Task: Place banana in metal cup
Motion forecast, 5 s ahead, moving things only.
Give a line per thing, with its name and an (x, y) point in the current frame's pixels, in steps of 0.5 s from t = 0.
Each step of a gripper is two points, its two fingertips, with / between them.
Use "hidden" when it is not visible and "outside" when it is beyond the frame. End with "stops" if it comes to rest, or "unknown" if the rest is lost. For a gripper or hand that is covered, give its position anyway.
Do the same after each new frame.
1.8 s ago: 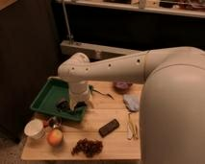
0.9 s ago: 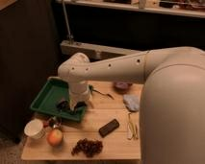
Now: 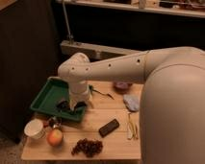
blue sponge: hidden (154, 123) (154, 123) (154, 123) (154, 123) (154, 123) (154, 123) (153, 126) (151, 129) stops
red bowl: hidden (162, 125) (162, 125) (162, 125) (162, 125) (162, 125) (162, 125) (166, 125) (170, 133) (172, 147) (180, 148)
robot's right gripper: (72, 108)/(92, 106) (79, 107)/(99, 107) (96, 109)/(116, 112) (96, 110)/(116, 112) (110, 112)/(130, 115) (121, 111)/(141, 115) (132, 119)/(152, 124) (131, 120)/(150, 127) (120, 116)/(140, 121) (119, 120)/(138, 124) (120, 123)/(139, 127)

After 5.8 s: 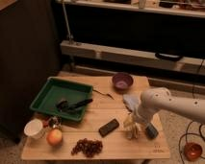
peeled banana: (132, 128) (132, 128) (130, 127) (126, 125) (123, 117) (106, 100) (84, 91) (69, 100) (64, 113) (64, 118) (63, 119)
robot's right gripper: (123, 124)/(141, 126) (122, 125)/(139, 125) (127, 126)/(134, 126) (128, 126)/(130, 126) (126, 116)/(127, 116) (106, 97)/(108, 97) (86, 89)/(87, 89) (72, 98)/(73, 97) (66, 114)/(67, 113) (66, 116)/(67, 115) (67, 116)/(68, 115)

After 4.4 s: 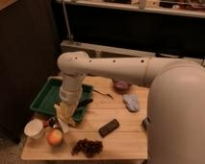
peeled banana: (64, 118) (64, 118) (61, 122) (61, 123) (63, 121) (60, 119) (58, 119) (55, 121) (51, 124) (53, 123) (58, 121)
robot's right gripper: (66, 116)/(68, 115) (67, 116)/(68, 115) (65, 119)/(66, 118) (65, 120)/(66, 120) (67, 117)/(67, 116) (64, 116)/(64, 115) (60, 116)/(61, 115) (57, 117)/(57, 117) (52, 121)/(53, 120) (53, 125)/(57, 115) (55, 123)/(61, 112)

